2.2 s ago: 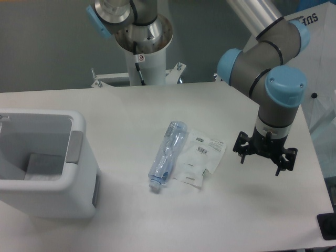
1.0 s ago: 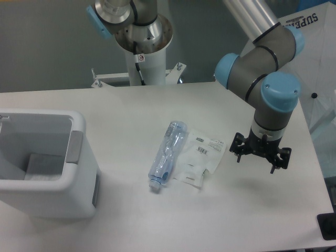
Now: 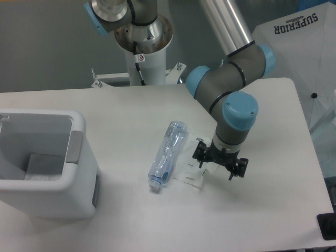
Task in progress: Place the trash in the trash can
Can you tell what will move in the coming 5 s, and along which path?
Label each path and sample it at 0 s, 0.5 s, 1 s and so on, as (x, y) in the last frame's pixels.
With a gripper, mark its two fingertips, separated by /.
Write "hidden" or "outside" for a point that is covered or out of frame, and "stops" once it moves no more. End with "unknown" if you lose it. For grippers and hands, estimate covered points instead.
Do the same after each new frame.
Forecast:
white plastic wrapper: (199, 158) (199, 159) (199, 159) (203, 167) (211, 185) (212, 198) (178, 192) (111, 180) (79, 169) (47, 158) (26, 155)
gripper: (231, 174)/(204, 164) (217, 178)/(194, 168) (202, 172)/(202, 172) (214, 176)/(214, 176) (235, 183)/(235, 183) (235, 187)/(235, 187) (197, 166)/(197, 166) (119, 150)/(119, 150) (55, 122)/(55, 122) (12, 107)/(12, 107) (36, 126)/(14, 111)

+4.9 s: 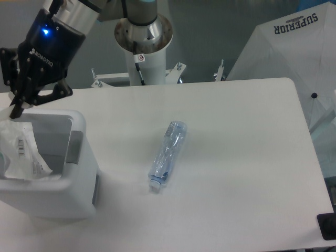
white plastic wrapper: (22, 150) (40, 173) stops
gripper: (26, 121)/(22, 118) (54, 131)/(14, 104) (131, 144)/(87, 125) (189, 178)/(151, 165) (204, 189)/(169, 181) (194, 194)/(162, 187) (187, 192)/(157, 184) (182, 191)/(154, 182) (175, 192)/(149, 183) (172, 188)/(148, 179) (164, 185)/(156, 182)

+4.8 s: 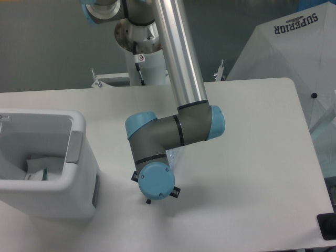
clear plastic bottle: (167, 155) (167, 155) (171, 156) (175, 163) (165, 173) (135, 177) (92, 159) (52, 139) (28, 142) (35, 157) (43, 172)
gripper: (167, 186)/(152, 180) (162, 184)/(159, 182) (163, 185)/(161, 184) (175, 182)/(172, 181) (172, 190)/(169, 188) (135, 194)/(130, 192) (95, 163)/(90, 160) (38, 129)/(33, 125) outside outside (5, 158)/outside

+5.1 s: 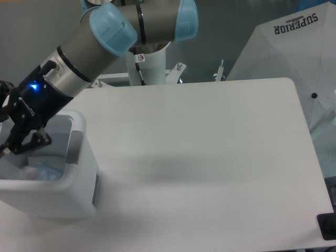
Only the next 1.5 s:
clear plastic bottle: (44, 174) (54, 177) stops
gripper: (8, 160)/outside (45, 161)/(16, 126) (179, 168)/(139, 144) (248, 186)/(212, 174)

